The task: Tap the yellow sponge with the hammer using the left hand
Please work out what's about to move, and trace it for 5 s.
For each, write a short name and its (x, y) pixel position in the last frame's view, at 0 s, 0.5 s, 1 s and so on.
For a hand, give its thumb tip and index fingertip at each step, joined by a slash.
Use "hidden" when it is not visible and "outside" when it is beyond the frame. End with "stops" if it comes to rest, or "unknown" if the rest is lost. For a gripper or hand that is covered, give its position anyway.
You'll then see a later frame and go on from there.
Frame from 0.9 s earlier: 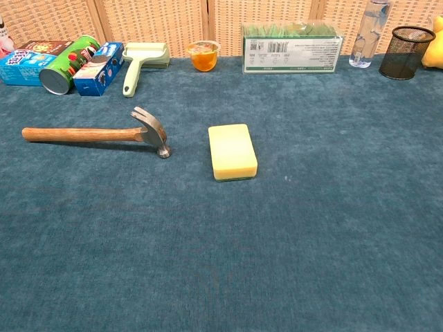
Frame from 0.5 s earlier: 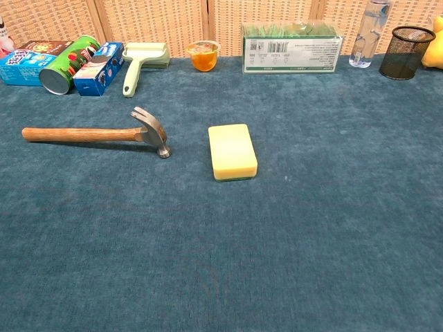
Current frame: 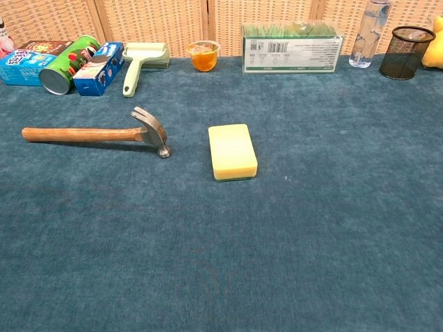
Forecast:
claw hammer with wooden handle: (104, 134) (104, 134) (104, 134) (104, 134) (105, 134) (111, 120) (98, 53) (110, 59) (154, 87) (173, 92) (163, 68)
left five-fingered robot hand: outside (15, 142)/(53, 108) (83, 136)/(113, 113) (103, 140)/(129, 119) (113, 140)/(129, 131) (129, 121)/(141, 128) (109, 53)/(127, 57) (122, 62)/(139, 65) (171, 96)/(185, 92) (193, 97)/(205, 99) (179, 71)/(192, 73)

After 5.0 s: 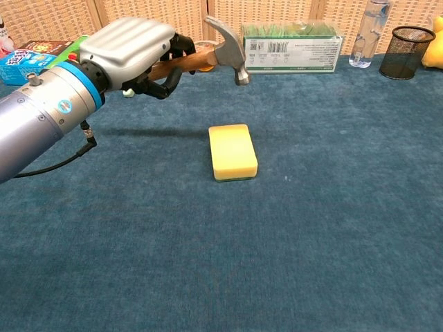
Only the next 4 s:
claw hammer with wooden handle: (163, 68) (167, 107) (166, 99) (110, 89) (62, 113) (74, 147) stops
left five-fingered robot hand: (179, 71)/(192, 73) (187, 116)/(198, 112) (184, 103)/(195, 103) (125, 87)/(139, 90) (78, 113)/(93, 116) (89, 156)/(118, 88) (33, 144)/(55, 61) outside outside

